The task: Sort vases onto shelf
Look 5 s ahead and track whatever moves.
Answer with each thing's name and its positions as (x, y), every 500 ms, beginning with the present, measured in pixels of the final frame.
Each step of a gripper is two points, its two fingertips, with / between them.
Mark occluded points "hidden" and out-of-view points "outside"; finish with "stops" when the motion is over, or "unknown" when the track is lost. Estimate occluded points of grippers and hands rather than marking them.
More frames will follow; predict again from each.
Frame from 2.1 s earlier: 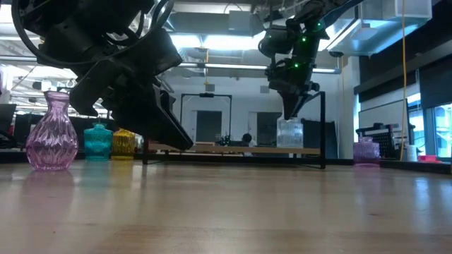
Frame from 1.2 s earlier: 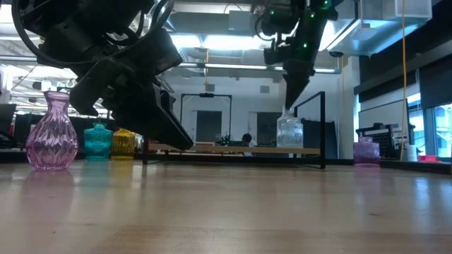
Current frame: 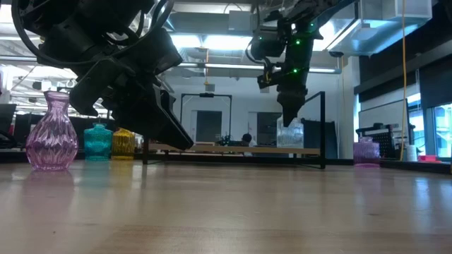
robot's left gripper: (191, 145)/(187, 146) (191, 145)/(187, 146) (191, 145)/(187, 146) (191, 145)/(187, 146) (205, 129)/(202, 131) (212, 86)/(211, 85) outside outside outside outside outside
robot's right gripper: (285, 126)/(286, 123) (290, 128)/(290, 124) (284, 131)/(285, 127) (277, 120)/(277, 116) (279, 98)/(279, 94) (301, 118)/(299, 113) (303, 108)/(295, 108) (313, 112)/(304, 111) (315, 114)/(306, 113) (323, 129)/(314, 127) (320, 126)/(311, 125)

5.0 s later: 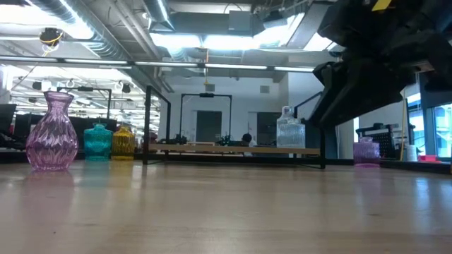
robot's left gripper: outside outside outside outside outside outside outside outside (148, 81)/(147, 80) (182, 116)/(182, 116) (184, 112)/(183, 111)
robot's right gripper: (320, 126)/(311, 125) (320, 127)/(311, 125) (321, 127)/(312, 125) (322, 128)/(313, 126) (322, 128)/(313, 126) (323, 134)/(315, 131) stops

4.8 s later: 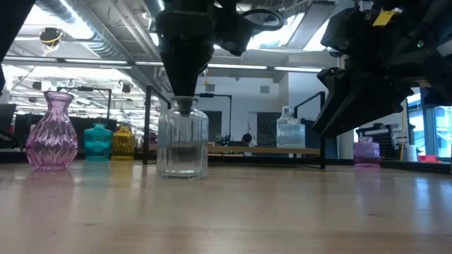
clear fluted glass vase: (183, 139) (189, 120) (200, 119) (205, 121) (212, 132) (215, 140) (215, 140) (215, 140) (215, 140) (218, 137) (235, 119)
robot's left gripper: (185, 115)/(185, 116) (189, 95)/(188, 93) (197, 95)/(197, 93) (199, 94)/(199, 93) (208, 106)/(209, 105) (209, 93)/(209, 91) (191, 78)/(191, 77) (185, 112)/(183, 111) (186, 142)/(183, 143) stops
robot's right gripper: (324, 135)/(315, 132) (324, 135)/(315, 132) (324, 136)/(315, 133) (324, 136)/(315, 133) (293, 121)/(287, 120) (263, 105)/(260, 104) (255, 90)/(252, 91) (216, 62)/(223, 76) (200, 100)/(211, 109) (204, 109)/(213, 116) (208, 110)/(213, 113)

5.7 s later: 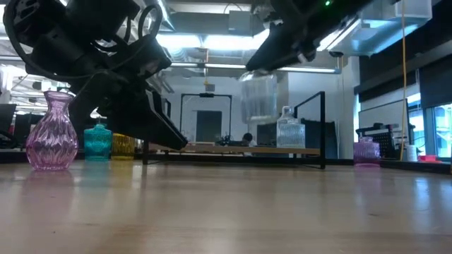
clear fluted glass vase: (258, 94) (280, 97) (290, 114) (291, 125) (291, 127) (292, 127) (289, 128) (291, 128) (292, 128) (293, 128) (296, 129)
robot's right gripper: (249, 69)/(254, 71) (268, 80)/(274, 81) (278, 98)/(284, 97) (278, 111)/(284, 109) (279, 113)/(284, 112) (279, 113)/(284, 112) (278, 113)/(287, 111) (279, 112)/(288, 109) (272, 100)/(281, 98) (267, 116)/(275, 109) (274, 124)/(279, 114)

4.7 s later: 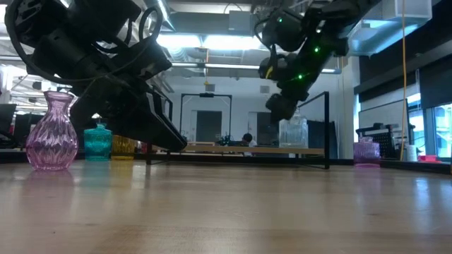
pink teardrop glass vase: (53, 133) (53, 133) (53, 133) (53, 133) (53, 133) (53, 133) (53, 133) (54, 134) (66, 129) (103, 114) (172, 96)
robot's left gripper: (185, 146)/(182, 148) (185, 146)/(181, 148) (185, 146)/(181, 148) (182, 131)/(176, 133) (100, 56)/(89, 47) (73, 46)/(67, 38) (53, 92)/(45, 90) (63, 97)/(56, 96) (61, 110)/(57, 110) (90, 74)/(89, 74) (168, 67)/(167, 67)
robot's right gripper: (271, 122)/(277, 113) (279, 126)/(284, 116) (272, 116)/(278, 106) (271, 104)/(275, 97) (280, 111)/(280, 108) (286, 114)/(284, 115) (285, 136)/(284, 133) stops

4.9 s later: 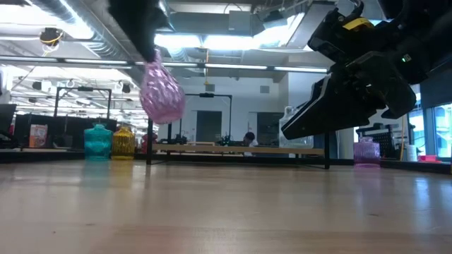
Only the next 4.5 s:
pink teardrop glass vase: (161, 90) (200, 117) (211, 138) stops
robot's left gripper: (153, 63)/(152, 63) (199, 96)/(198, 96) (213, 102)/(211, 101) (210, 92)/(208, 91) (213, 46)/(209, 44) (171, 59)/(167, 56) (156, 95)/(153, 94) (161, 91)/(159, 89) (160, 94)/(157, 92) (160, 95)/(157, 93)
robot's right gripper: (285, 135)/(283, 132) (287, 139)/(285, 135) (287, 139)/(285, 135) (287, 139)/(285, 135) (290, 142)/(287, 138) (289, 140)/(285, 136) (249, 62)/(247, 65) (215, 57)/(215, 63) (213, 77)/(213, 84) (212, 98)/(212, 101)

